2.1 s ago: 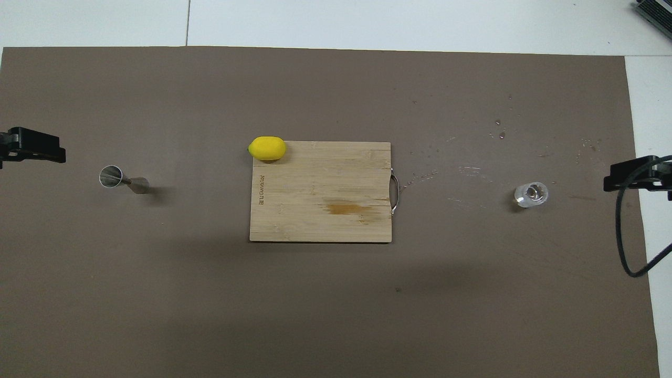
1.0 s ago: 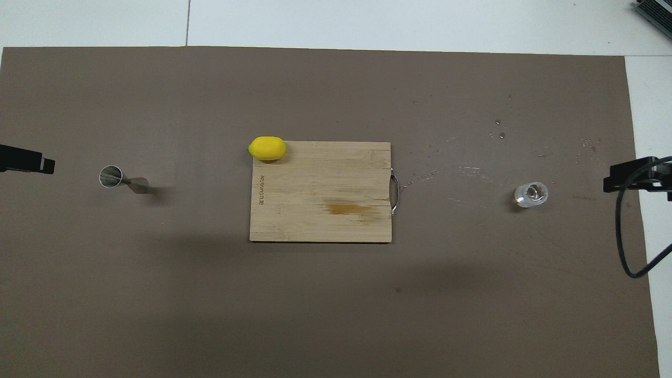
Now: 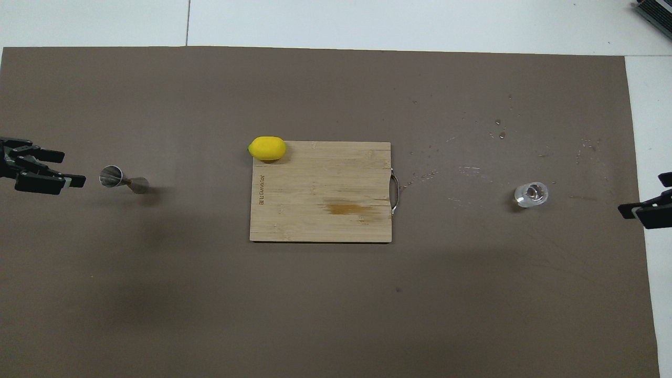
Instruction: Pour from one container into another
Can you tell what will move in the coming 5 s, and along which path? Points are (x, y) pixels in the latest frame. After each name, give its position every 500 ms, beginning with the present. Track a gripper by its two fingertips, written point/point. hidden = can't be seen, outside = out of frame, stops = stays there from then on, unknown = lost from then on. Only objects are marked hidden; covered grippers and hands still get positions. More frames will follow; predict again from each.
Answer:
robot's left gripper: (81, 179)/(61, 157) (93, 182)/(85, 150) (87, 194)/(90, 157) (90, 195)/(91, 153) (98, 193)/(97, 154) (106, 195)/(104, 156) (113, 200)/(110, 161) stops
robot's right gripper: (663, 181)/(624, 210) (639, 185)/(621, 225) (596, 181)/(587, 218) (572, 179)/(570, 217) (549, 180)/(551, 217) (545, 169)/(546, 206) (536, 170)/(537, 206) (529, 170)/(530, 206) stops

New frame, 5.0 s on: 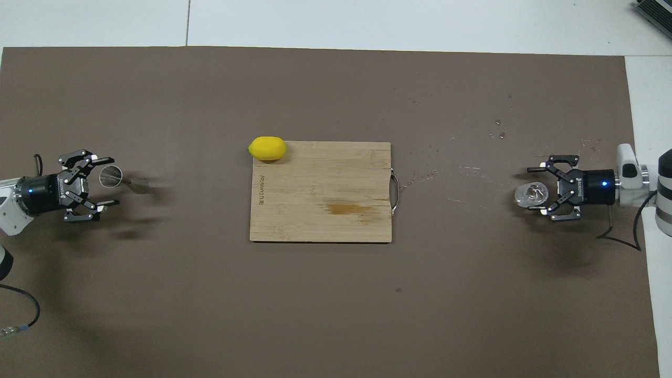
steel jigger: (122, 181) (122, 181) (122, 181) (122, 181) (123, 182) (126, 182) (133, 180) (149, 177) (180, 186) (227, 191) (274, 190)
robot's left gripper: (117, 199)/(112, 161) (119, 198)/(115, 161) (120, 197)/(116, 162) (122, 196)/(118, 163) (124, 191)/(121, 166) (127, 189)/(124, 168) (133, 188)/(131, 166) (150, 186)/(151, 163) (180, 199)/(184, 175) (235, 202)/(237, 177) (283, 199)/(283, 174)

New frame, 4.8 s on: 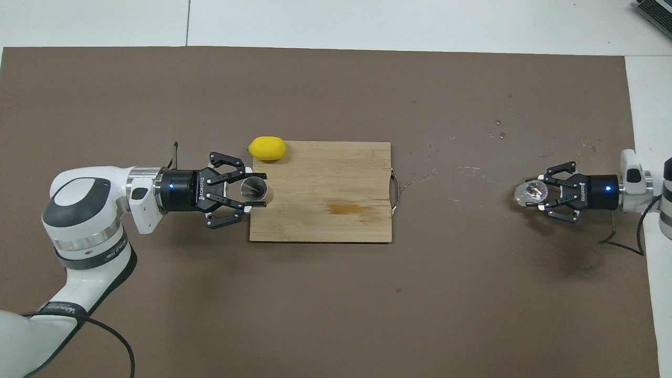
steel jigger: (256, 190) (292, 189) (307, 189) (310, 186) (314, 188) (316, 190) (314, 186) stops
small clear glass: (531, 193) (532, 187) (535, 177) (517, 172) (484, 173) (457, 170) (433, 170) (413, 172) (401, 172) (380, 172) (360, 171)
robot's left gripper: (264, 201)/(264, 176) (302, 198)/(300, 174) (319, 197)/(315, 174) (322, 193)/(317, 170) (328, 195)/(323, 173) (328, 196)/(323, 174) (327, 198)/(320, 172) (319, 200)/(309, 161) (291, 184)/(277, 144) (227, 190)/(215, 149) (158, 210)/(149, 166)
robot's right gripper: (524, 182)/(525, 202) (527, 177)/(528, 196) (529, 166)/(529, 187) (510, 160)/(511, 183) (474, 161)/(476, 184) (447, 158)/(449, 181) (423, 159)/(425, 183) (406, 161)/(407, 185) (395, 163)/(396, 186) (374, 163)/(374, 186) (357, 161)/(355, 184)

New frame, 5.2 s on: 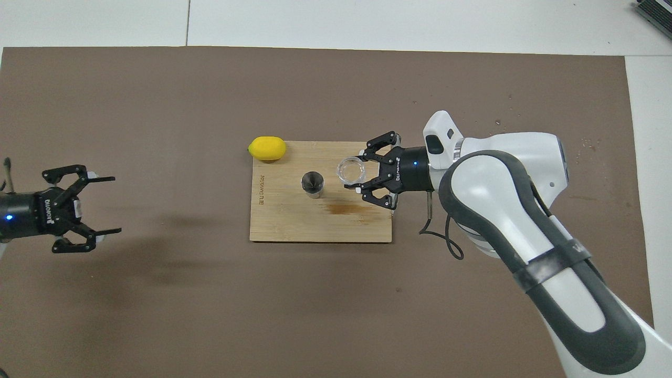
small clear glass: (352, 171) (345, 170) (339, 170) (337, 166) (335, 165) (332, 166) (330, 169) stops
robot's left gripper: (118, 227)/(111, 180) (61, 259)/(63, 207) (19, 243)/(24, 191) (24, 234)/(17, 188) (35, 222)/(6, 191) (25, 224)/outside (10, 212)/outside (6, 200)/outside (56, 187)/(2, 199) (56, 186)/(1, 197) (53, 180)/outside
robot's right gripper: (348, 161)/(346, 184) (343, 161)/(340, 184) (338, 160)/(335, 184) (336, 156)/(333, 179) (332, 155)/(328, 178) (330, 156)/(326, 179) (331, 159)/(327, 182) (330, 163)/(326, 186) (333, 162)/(329, 184) (327, 165)/(323, 188) (328, 163)/(323, 186)

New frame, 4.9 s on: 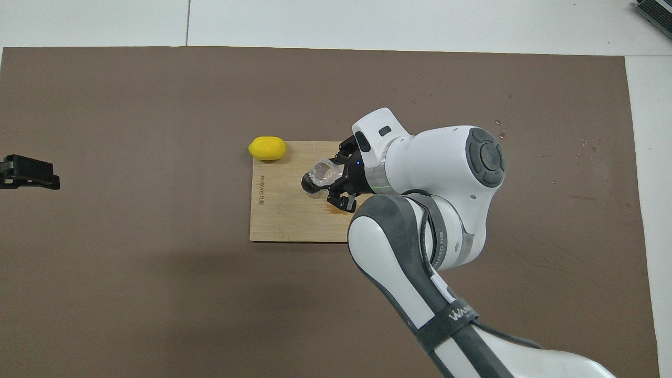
small clear glass: (326, 172) (327, 171) (325, 173) (322, 174) (323, 173) (322, 172) (323, 172) (325, 172) (326, 171) (366, 141) (446, 123)
robot's left gripper: (52, 182)/outside (49, 169)/outside (49, 160)/outside (52, 158)/outside stops
robot's right gripper: (328, 163)/(323, 186) (330, 162)/(324, 185) (330, 163)/(324, 186) (326, 165)/(320, 187) (329, 164)/(322, 186) (326, 164)/(320, 186) (329, 164)/(323, 186) (330, 166)/(324, 188) (332, 163)/(325, 185) (366, 134)/(357, 158) (446, 112)/(440, 136)

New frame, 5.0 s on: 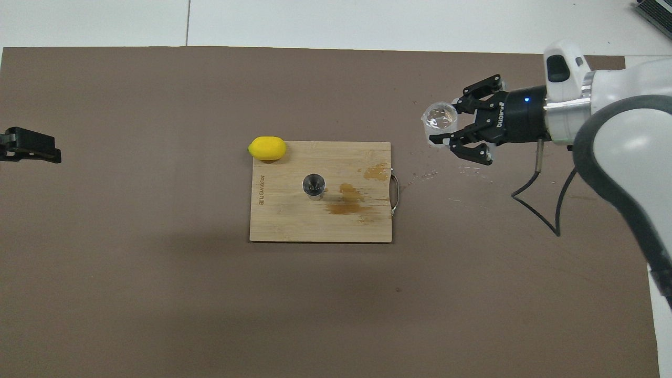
small clear glass: (440, 122) (517, 136) (543, 160) (535, 177) (533, 183) (528, 189) stops
robot's left gripper: (53, 155)/outside (53, 155)/outside (53, 150)/outside (51, 148)/outside (53, 148)/outside (63, 151)/(5, 159) (70, 151)/(12, 159) (78, 152)/(21, 159) stops
robot's right gripper: (440, 112)/(433, 137) (511, 123)/(505, 146) (542, 148)/(537, 170) (530, 165)/(525, 185) (531, 169)/(526, 189) (524, 177)/(520, 197) (529, 172)/(522, 205) (534, 164)/(527, 201) (561, 134)/(547, 172) (550, 124)/(524, 150) (572, 135)/(534, 145)

